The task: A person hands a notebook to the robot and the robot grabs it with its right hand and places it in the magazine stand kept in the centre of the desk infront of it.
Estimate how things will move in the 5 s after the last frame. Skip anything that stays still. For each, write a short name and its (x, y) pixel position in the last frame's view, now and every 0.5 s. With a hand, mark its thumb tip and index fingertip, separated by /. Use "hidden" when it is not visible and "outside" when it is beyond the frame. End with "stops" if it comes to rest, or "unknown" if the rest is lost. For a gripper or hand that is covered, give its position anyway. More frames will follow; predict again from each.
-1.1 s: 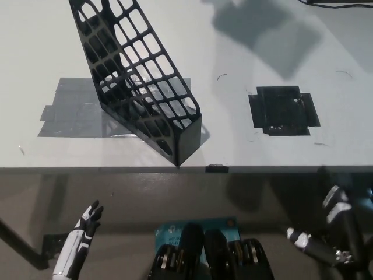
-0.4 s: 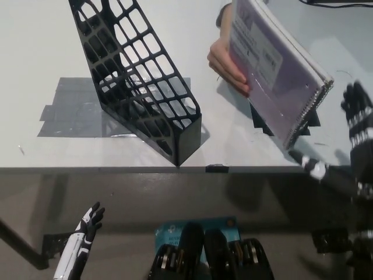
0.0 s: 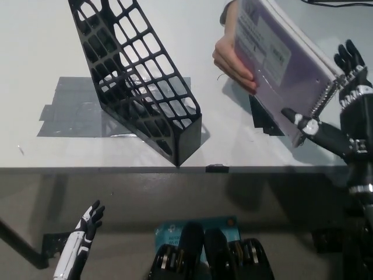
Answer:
purple spiral notebook: (283, 63) (284, 62) (280, 59) (265, 65) (263, 68) (269, 46) (256, 8) (214, 1) (170, 5) (166, 5) (188, 2)
left robot hand: (101, 223)/(99, 201) (101, 220)/(99, 199) (101, 217)/(98, 195) (100, 213)/(97, 192) (99, 211)/(96, 189) (99, 209)/(96, 187) (98, 206)/(95, 184) (98, 204)/(95, 182) stops
right robot hand: (282, 111)/(349, 40) (263, 89)/(326, 20) (255, 73)/(309, 7) (248, 75)/(276, 39) (255, 72)/(273, 51) (281, 41)/(296, 32) (293, 0)/(309, 0) (256, 0)/(274, 0) (213, 0)/(230, 0) (207, 0)/(224, 0) (226, 0)/(244, 0)
human hand: (262, 54)/(254, 79) (263, 54)/(256, 78) (252, 50)/(244, 72) (238, 59)/(230, 83) (214, 65)/(202, 83) (197, 67)/(182, 80) outside outside outside outside outside

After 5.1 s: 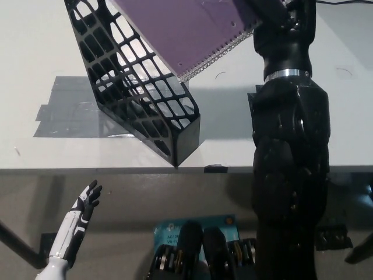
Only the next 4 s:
purple spiral notebook: (193, 1) (195, 7) (189, 14) (180, 21) (163, 27) (142, 51) (129, 81) stops
left robot hand: (99, 202)/(96, 180) (99, 202)/(96, 180) (99, 202)/(96, 180) (99, 201)/(98, 179) (100, 199)/(97, 177) (100, 196)/(97, 174) (100, 191)/(96, 170) (100, 189)/(96, 167) (100, 194)/(97, 172)
right robot hand: (230, 0)/(248, 0) (225, 0)/(243, 0) (207, 0)/(226, 0) (189, 2)/(207, 0) (164, 4)/(184, 0) (132, 11)/(168, 0) (117, 11)/(178, 0) (185, 0)/(248, 0) (268, 64)/(339, 0)

